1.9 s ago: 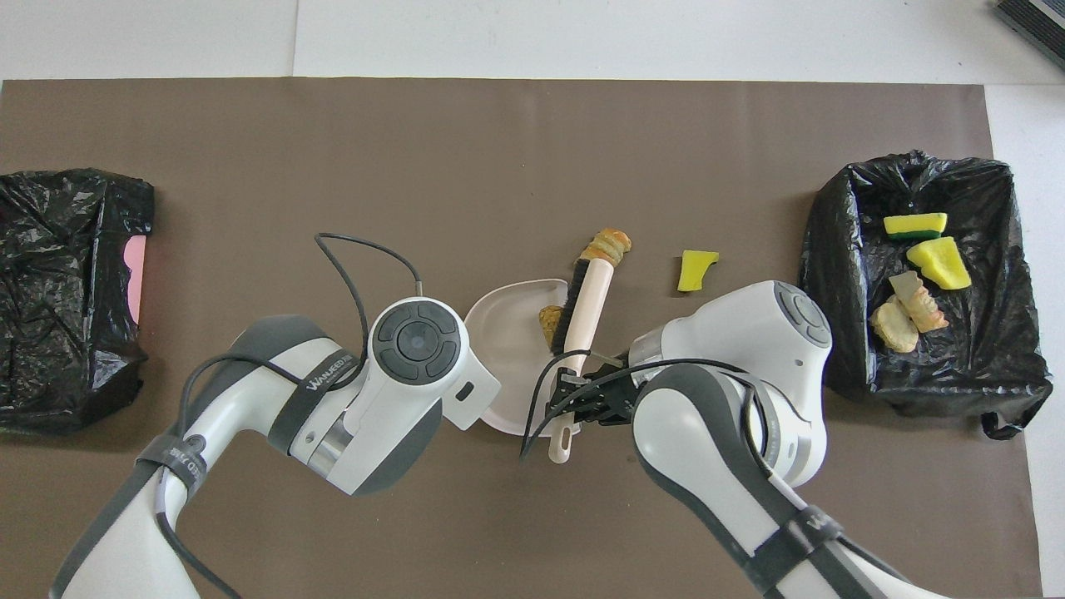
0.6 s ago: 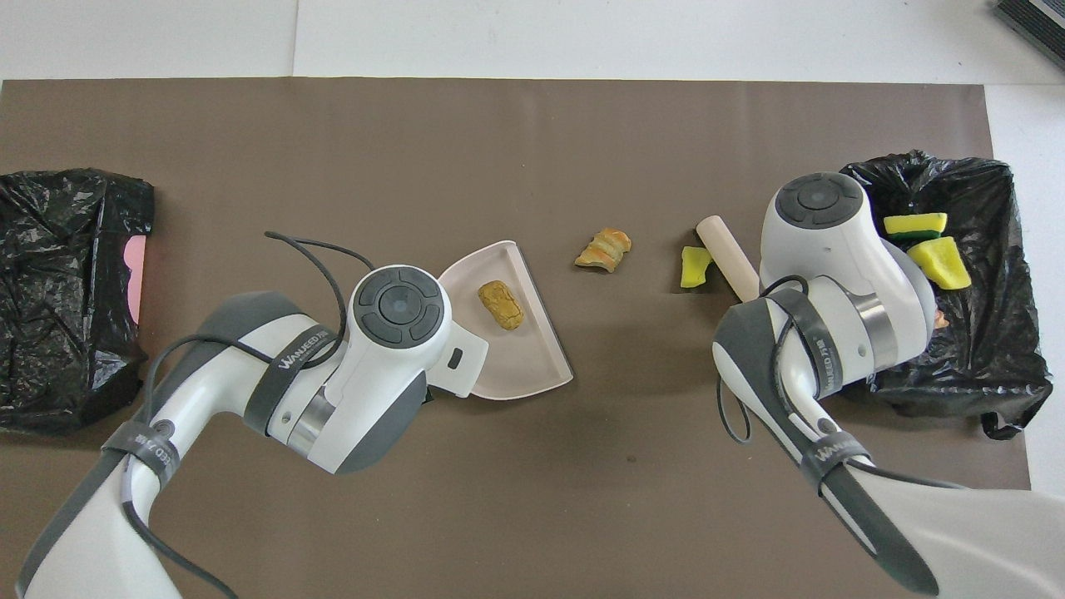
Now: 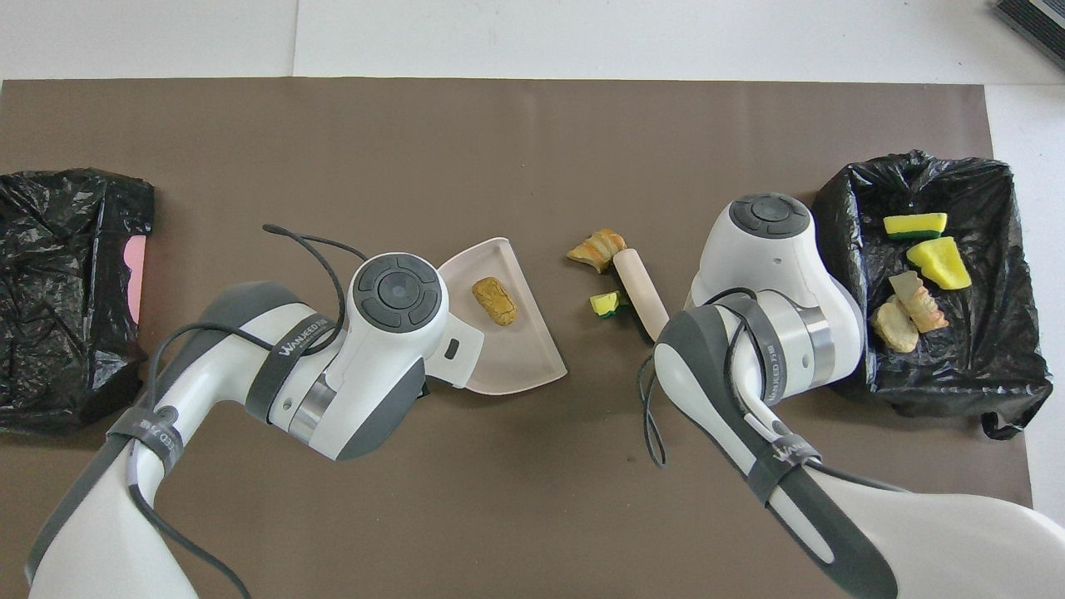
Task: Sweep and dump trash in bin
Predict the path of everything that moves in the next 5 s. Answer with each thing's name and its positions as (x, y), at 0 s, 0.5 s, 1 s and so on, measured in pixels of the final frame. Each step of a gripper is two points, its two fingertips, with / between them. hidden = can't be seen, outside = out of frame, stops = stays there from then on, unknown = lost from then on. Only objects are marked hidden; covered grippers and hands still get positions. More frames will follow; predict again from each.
beige dustpan: (489, 323) (488, 326) (488, 326) (488, 326) (488, 326) (484, 326) (472, 327) (427, 314) (228, 280) (54, 277) (4, 313)
beige hand brush: (662, 331) (570, 377) (618, 342) (649, 277) (598, 318) (563, 358) (582, 389) (601, 447) (579, 496) (560, 516) (555, 521)
striped croissant piece: (596, 250) (588, 248) (587, 248) (587, 248) (541, 289) (501, 321) (482, 332) (442, 321) (254, 287) (64, 279) hidden
brown nugget: (494, 301) (494, 304) (494, 304) (494, 304) (484, 312) (468, 321) (445, 328) (400, 316) (204, 285) hidden hidden
yellow sponge scrap: (607, 304) (517, 346) (509, 365) (509, 366) (509, 366) (501, 367) (477, 370) (429, 357) (244, 331) (59, 324) hidden
robot's left gripper: (403, 365)/(395, 344) (403, 369)/(395, 349) (403, 370)/(395, 350) (403, 370)/(395, 350) (403, 370)/(395, 350) (401, 369)/(394, 349) (393, 364)/(387, 343) (337, 339)/(335, 317) (134, 310)/(129, 285) outside outside
robot's right gripper: (701, 383)/(686, 390) (602, 434)/(585, 439) (645, 402)/(628, 406) (685, 324)/(669, 331) (632, 351)/(616, 358) (581, 426)/(565, 431) (604, 448)/(585, 450) (620, 529)/(598, 529) (589, 578)/(568, 577) (571, 580)/(551, 579) (566, 594)/(547, 593)

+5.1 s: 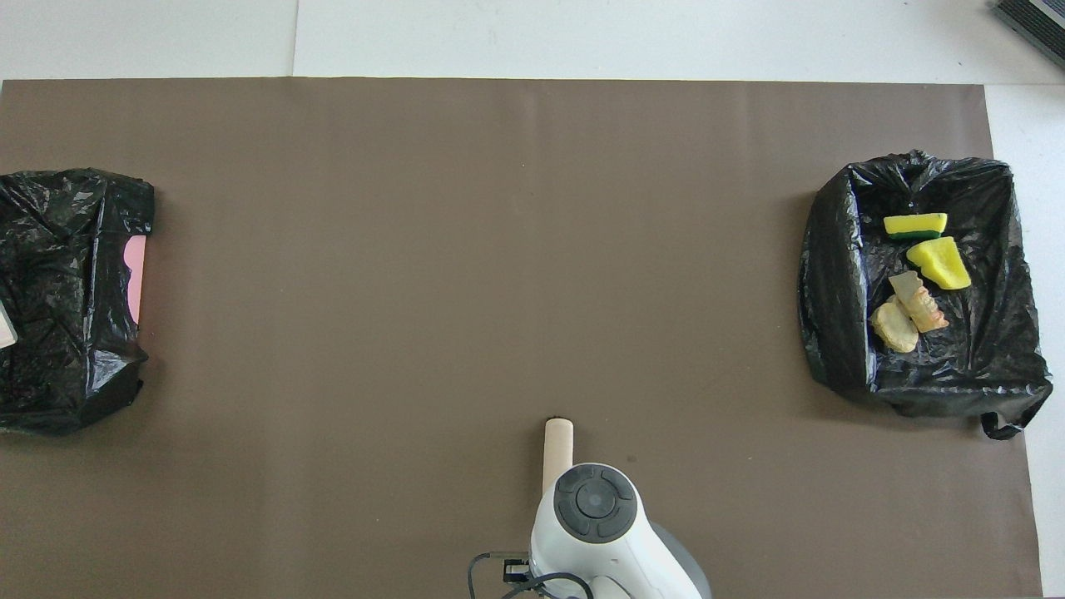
beige dustpan: (2, 326) hidden hidden hidden (126, 255) (266, 241) (414, 227) (498, 223) (546, 224) (555, 232) (557, 236)
beige hand brush: (556, 522) (551, 509) (552, 497) stops
robot's left gripper: outside outside outside outside outside (217, 327)/(195, 314) (405, 306)/(382, 301) (507, 293)/(484, 291) (554, 295)/(532, 294) (562, 300)/(541, 300) (567, 306)/(542, 305)
robot's right gripper: (563, 590)/(544, 589) (559, 573)/(541, 573) (564, 565)/(546, 566) (574, 564)/(546, 564) (608, 507)/(544, 505) (667, 408)/(600, 405) (741, 321)/(669, 309) (833, 290)/(752, 280) (956, 274)/(865, 255) (1047, 279)/(952, 260) outside/(978, 259)

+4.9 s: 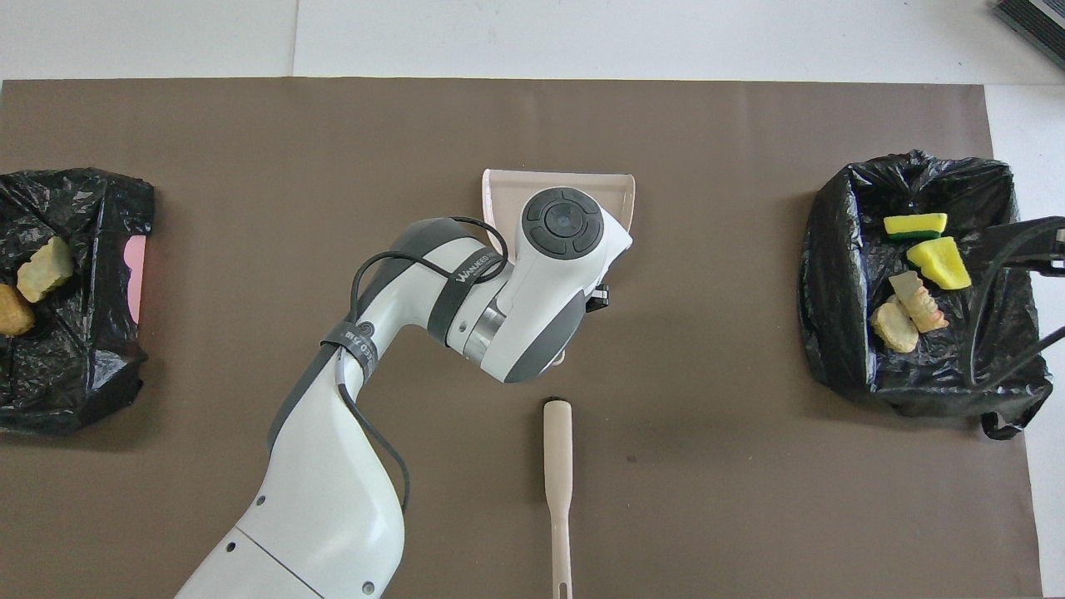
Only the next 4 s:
robot's left gripper: (565, 307)/(544, 306) (567, 287)/(507, 287) (386, 300)/(308, 295) (160, 302)/(69, 289) (16, 320)/outside outside (15, 335)/outside (16, 344)/outside (14, 343)/outside

